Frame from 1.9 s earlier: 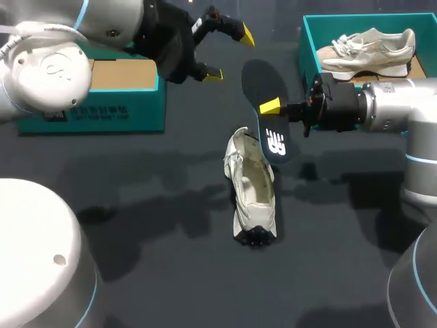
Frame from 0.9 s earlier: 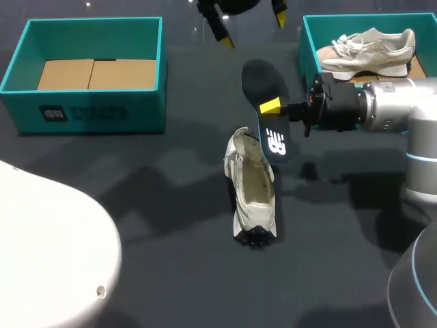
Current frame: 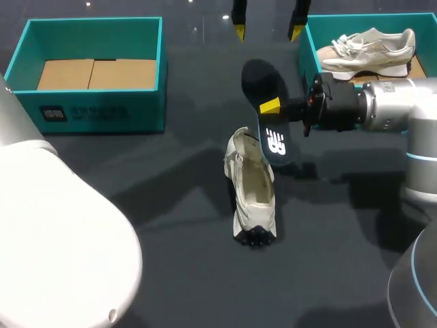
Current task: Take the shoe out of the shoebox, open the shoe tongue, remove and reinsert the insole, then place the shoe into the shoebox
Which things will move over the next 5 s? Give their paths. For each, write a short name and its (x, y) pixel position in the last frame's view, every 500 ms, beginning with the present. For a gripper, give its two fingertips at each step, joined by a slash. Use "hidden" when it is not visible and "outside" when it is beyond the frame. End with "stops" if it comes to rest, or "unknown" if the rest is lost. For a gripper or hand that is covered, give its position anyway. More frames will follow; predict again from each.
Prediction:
black insole with blue underside: (267, 111) (267, 111) (267, 111) (267, 111) (267, 111) (267, 111) (267, 111) (267, 111) (264, 113) (256, 113) (253, 113)
robot's left gripper: (287, 39)/(243, 39) (284, 41)/(241, 43) (268, 28)/(222, 36) (263, 38)/(218, 50) (243, 40)/(203, 59) (240, 59)/(206, 82) (233, 65)/(208, 93) (226, 68)/(211, 97) (231, 74)/(221, 105) (239, 76)/(229, 108) (247, 85)/(241, 108)
robot's right gripper: (260, 110)/(259, 112) (260, 110)/(260, 112) (260, 110)/(260, 112) (260, 110)/(260, 112) (260, 110)/(260, 112) (260, 110)/(260, 112) (260, 110)/(260, 112) (260, 110)/(260, 112) (256, 112)/(256, 114) (248, 113)/(248, 115) (243, 113)/(243, 115)

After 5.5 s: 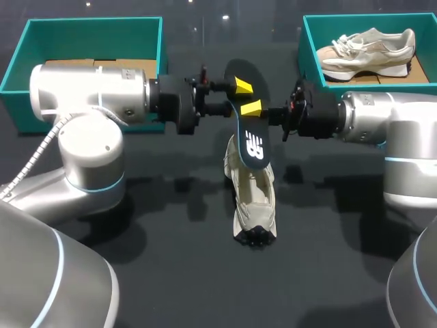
black insole with blue underside: (249, 113) (248, 114) (247, 115) (240, 118) (227, 130) (215, 139) (225, 157) (231, 171) (239, 179) (238, 174) (248, 169)
robot's left gripper: (251, 92)/(248, 106) (253, 96)/(251, 104) (254, 101)/(254, 102) (249, 103)/(248, 105) (232, 117)/(231, 119) (221, 121)/(220, 123) (231, 140)/(231, 142) (240, 156)/(239, 159) (249, 173)/(248, 176) (250, 171)/(249, 173) (258, 174)/(258, 177)
robot's right gripper: (240, 112)/(240, 113) (239, 112)/(239, 113) (239, 112)/(239, 113) (252, 110)/(249, 125) (267, 110)/(265, 129) (282, 122)/(284, 132) (298, 144)/(307, 142) (309, 181)/(315, 159) (314, 190)/(316, 163) (314, 198)/(316, 171) (303, 198)/(309, 171)

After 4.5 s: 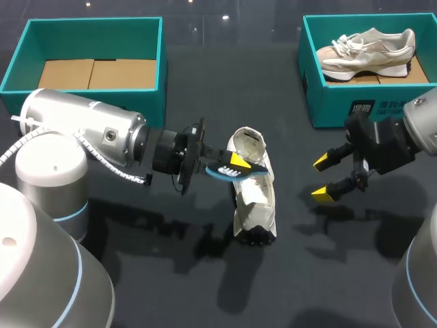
black insole with blue underside: (238, 174) (248, 169) (247, 172) (247, 172) (247, 172) (249, 173) (251, 176) (255, 178) (264, 178) stops
robot's left gripper: (250, 171)/(249, 173) (258, 174)/(258, 177) (256, 177)/(256, 180) (254, 178)/(254, 180) (254, 175)/(254, 178) (256, 179)/(256, 182) (258, 183)/(258, 186) (263, 185)/(263, 187) (272, 185)/(272, 187) (270, 183)/(270, 186) (267, 184)/(267, 186)
robot's right gripper: (314, 198)/(316, 171) (303, 198)/(309, 171) (301, 201)/(305, 172) (296, 210)/(301, 181) (290, 210)/(295, 181) (284, 212)/(285, 180) stops

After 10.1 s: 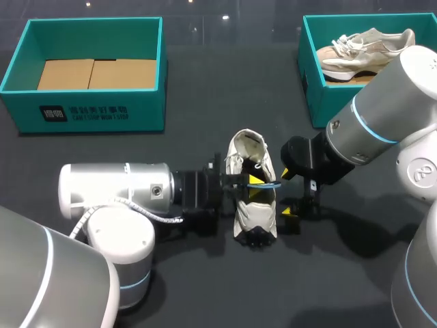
robot's left gripper: (262, 185)/(262, 187) (265, 190)/(265, 192) (259, 191)/(259, 193) (264, 183)/(263, 195) (261, 195)/(260, 197) (261, 188)/(261, 195) (261, 192)/(261, 201) (255, 190)/(255, 192) (261, 185)/(260, 201) (258, 198)/(257, 200) (259, 194)/(259, 198)

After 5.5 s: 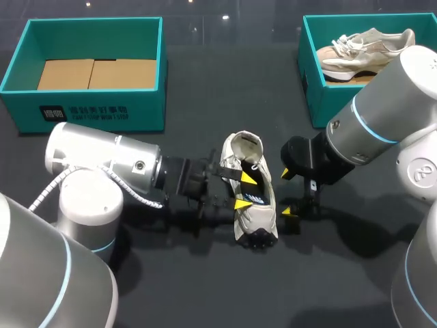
robot's left gripper: (255, 187)/(251, 203) (249, 184)/(244, 200) (231, 176)/(224, 192) (205, 170)/(197, 181) (184, 163)/(184, 163) (184, 162)/(184, 162) (198, 151)/(198, 151) (213, 158)/(213, 158) (225, 167)/(225, 167) (238, 181)/(238, 181) (247, 197)/(247, 197)
robot's right gripper: (286, 215)/(285, 182) (290, 213)/(289, 181) (327, 210)/(325, 177) (340, 207)/(337, 174) (368, 203)/(364, 169) (372, 205)/(369, 170) stops

